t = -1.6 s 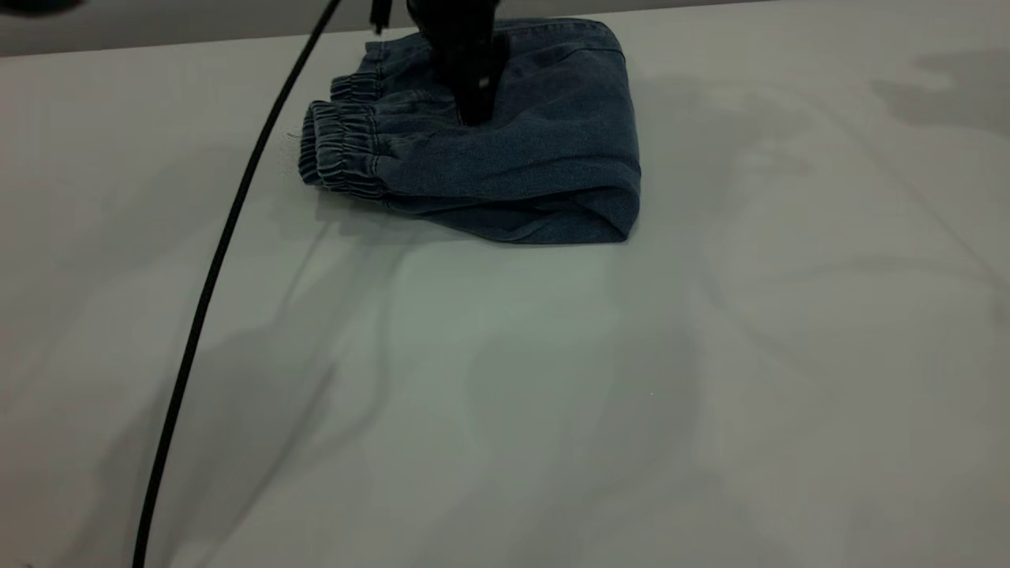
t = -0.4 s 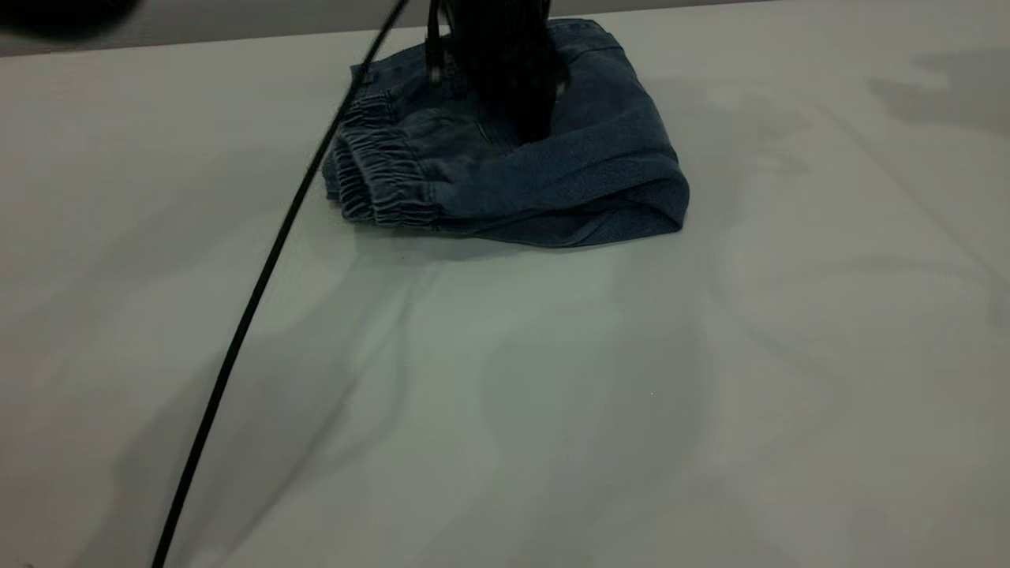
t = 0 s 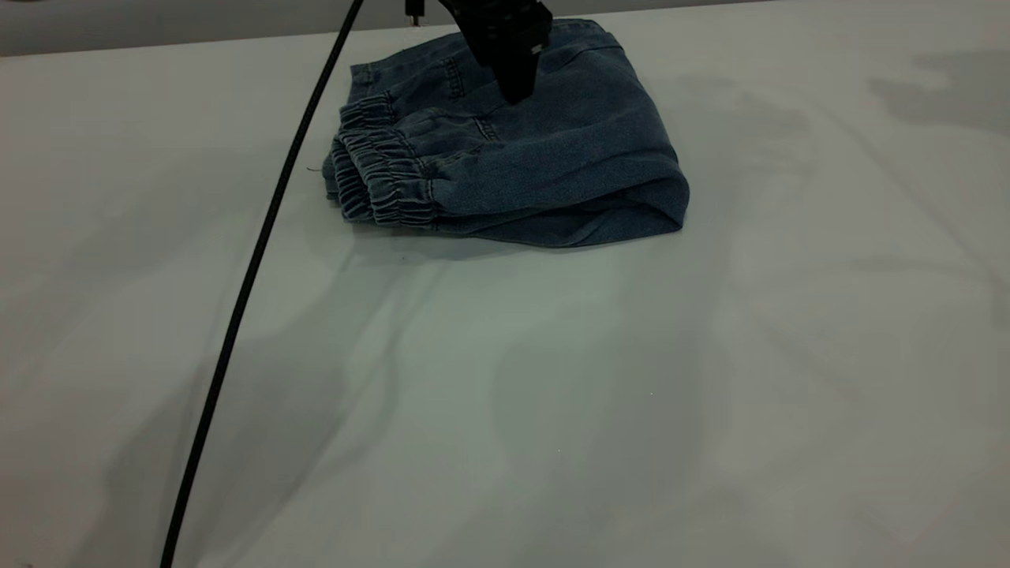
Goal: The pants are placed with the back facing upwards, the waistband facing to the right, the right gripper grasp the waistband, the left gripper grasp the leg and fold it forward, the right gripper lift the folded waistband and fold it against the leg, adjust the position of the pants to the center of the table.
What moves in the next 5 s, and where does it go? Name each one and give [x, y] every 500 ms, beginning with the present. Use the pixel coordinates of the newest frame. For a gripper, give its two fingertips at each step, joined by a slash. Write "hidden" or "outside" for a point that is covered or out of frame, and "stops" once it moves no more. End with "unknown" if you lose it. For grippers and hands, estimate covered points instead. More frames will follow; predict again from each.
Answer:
folded blue denim pants: [511, 139] [511, 139] [511, 139] [511, 139] [511, 139] [511, 139] [511, 139] [511, 139] [510, 149] [508, 161] [508, 161]
left black gripper: [511, 103]/[521, 99] [515, 129]/[526, 127] [520, 143]/[531, 141] [533, 139]/[544, 137] [548, 139]/[559, 136] outside [525, 46]/[534, 45] [537, 107]/[546, 104] [525, 143]/[535, 141] [527, 119]/[537, 118] [544, 38]/[554, 36]

